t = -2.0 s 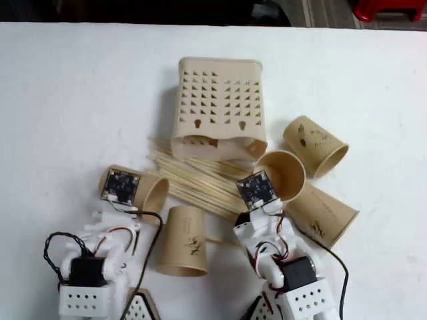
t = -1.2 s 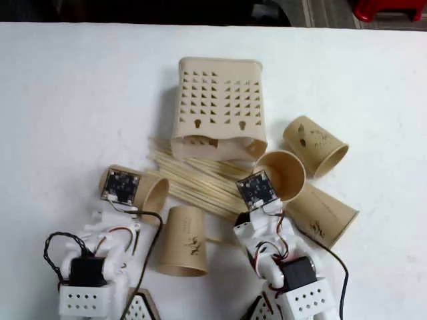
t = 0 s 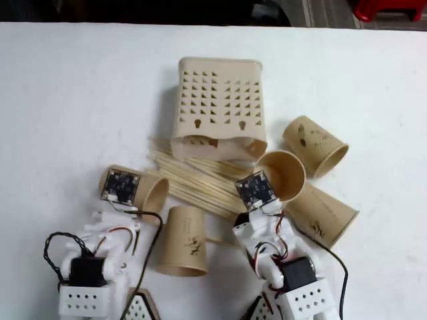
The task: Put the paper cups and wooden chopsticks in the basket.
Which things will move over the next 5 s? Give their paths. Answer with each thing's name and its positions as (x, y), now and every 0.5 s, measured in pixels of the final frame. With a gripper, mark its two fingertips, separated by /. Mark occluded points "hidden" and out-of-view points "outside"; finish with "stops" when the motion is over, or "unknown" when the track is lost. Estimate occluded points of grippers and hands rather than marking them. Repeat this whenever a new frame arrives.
beige plastic basket: (219, 110) (219, 110) (219, 110) (219, 110) (219, 110) (218, 111) (218, 112) (216, 121) (213, 136) (222, 123) (234, 112)
brown paper cup: (276, 179) (276, 179) (280, 166) (280, 169) stops
right gripper: (250, 208)/(258, 205) (254, 204)/(262, 201) (281, 179)/(290, 176) (251, 155)/(268, 142) (232, 143)/(247, 125) (230, 131)/(241, 116) (232, 118)/(239, 108) (230, 119)/(235, 111) (225, 128)/(230, 121) (233, 110)/(240, 101) (256, 90)/(279, 68)

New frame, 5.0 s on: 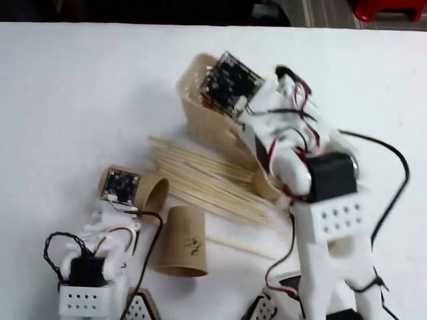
brown paper cup: (280, 170) (280, 170) (280, 170) (279, 170) (277, 171) (275, 170) (284, 158) (305, 106) (298, 90) (273, 98) (262, 102)
right gripper: (256, 90)/(279, 68) (262, 144)/(282, 127) (265, 162)/(284, 147) (265, 163)/(281, 150) (265, 161)/(275, 151) (267, 159)/(275, 152) (276, 148)/(283, 142) (293, 118)/(301, 111) (291, 103)/(302, 93) (276, 100)/(292, 83) (284, 123)/(305, 109)

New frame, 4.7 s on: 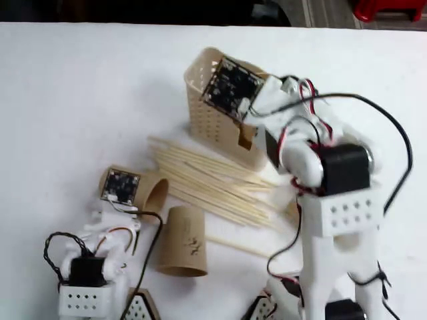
brown paper cup: (322, 215) (322, 215) (322, 215) (321, 214) (324, 210) (340, 192) (357, 170) (364, 119) (315, 84) (287, 85) (277, 81)
brown paper cup: (316, 146) (316, 146) (316, 146) (316, 146) (318, 142) (329, 121) (335, 103) (336, 96) stops
right gripper: (270, 99)/(288, 79) (294, 139)/(316, 128) (319, 180)/(344, 177) (337, 212)/(364, 216) (330, 209)/(353, 213) (345, 200)/(356, 201) (361, 183)/(370, 183) (367, 143)/(376, 140) (323, 109)/(331, 104) (298, 98)/(306, 92) (282, 88)/(291, 78)

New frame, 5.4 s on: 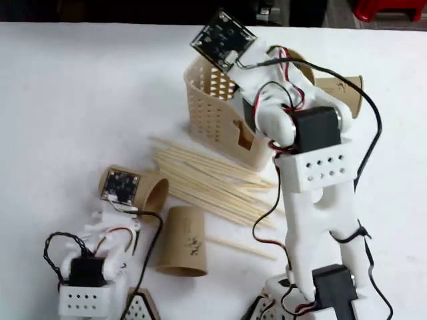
brown paper cup: (280, 79) (265, 94) (264, 96) stops
brown paper cup: (336, 96) (336, 96) (336, 96) (336, 96) (336, 96) (336, 96) (336, 96) (336, 96) (336, 96) (327, 99) (323, 95)
right gripper: (262, 72)/(275, 51) (248, 68)/(266, 45) (310, 78)/(331, 70) (357, 87)/(381, 91) (343, 93)/(367, 95) (326, 99)/(355, 94) (341, 99)/(366, 100) (344, 101)/(367, 100) (345, 102)/(367, 99) (327, 115)/(348, 105) (327, 111)/(339, 104)

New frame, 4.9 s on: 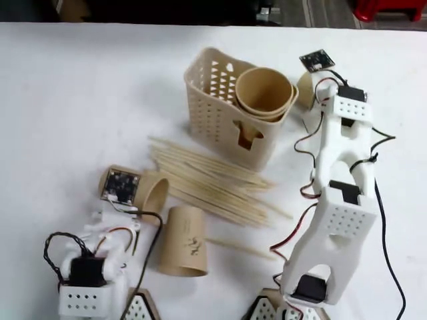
brown paper cup: (324, 97) (320, 89) (327, 95) (345, 112) (360, 134) (361, 147) (375, 155) stops
brown paper cup: (135, 192) (135, 192) (135, 192) (136, 190) (135, 192) (135, 192) (136, 191) (133, 185) (140, 155) (195, 113) (238, 91)
left gripper: (121, 204)/(129, 205) (121, 204)/(129, 205) (121, 204)/(129, 205) (109, 193)/(120, 195) (106, 176)/(125, 189) (125, 171)/(152, 204) (135, 173)/(141, 204) (132, 169)/(136, 199) (123, 137)/(130, 169) (164, 97)/(175, 129) (193, 72)/(210, 94)
right gripper: (327, 113)/(340, 105) (328, 103)/(336, 99) (335, 105)/(343, 101) (355, 121)/(363, 118) (372, 144)/(380, 141) (374, 158)/(382, 155) (388, 165)/(396, 162) stops

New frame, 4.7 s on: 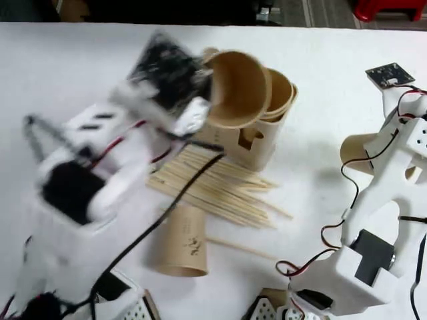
brown paper cup: (375, 155) (373, 154) (372, 154) (371, 137) (365, 99) (334, 71) (306, 68) (291, 69) (286, 67) (275, 75) (264, 84)
brown paper cup: (230, 92) (244, 90) (257, 87) (264, 89) (263, 93) stops
left gripper: (195, 79)/(207, 111) (193, 67)/(212, 83) (190, 56)/(217, 55) (175, 55)/(207, 53) (123, 73)/(151, 82) (84, 104)/(107, 110) (82, 138)/(105, 141) (87, 156)/(111, 157) (85, 162)/(109, 163) (83, 163)/(108, 165) (96, 169)/(119, 175)
right gripper: (388, 165)/(396, 162) (386, 165)/(394, 161) (385, 164)/(393, 161) (383, 149)/(391, 145) (375, 115)/(383, 110) (340, 91)/(348, 85) (313, 87)/(321, 81) (303, 85)/(321, 69) (271, 69)/(292, 45) (267, 60)/(286, 36) (286, 80)/(308, 60)

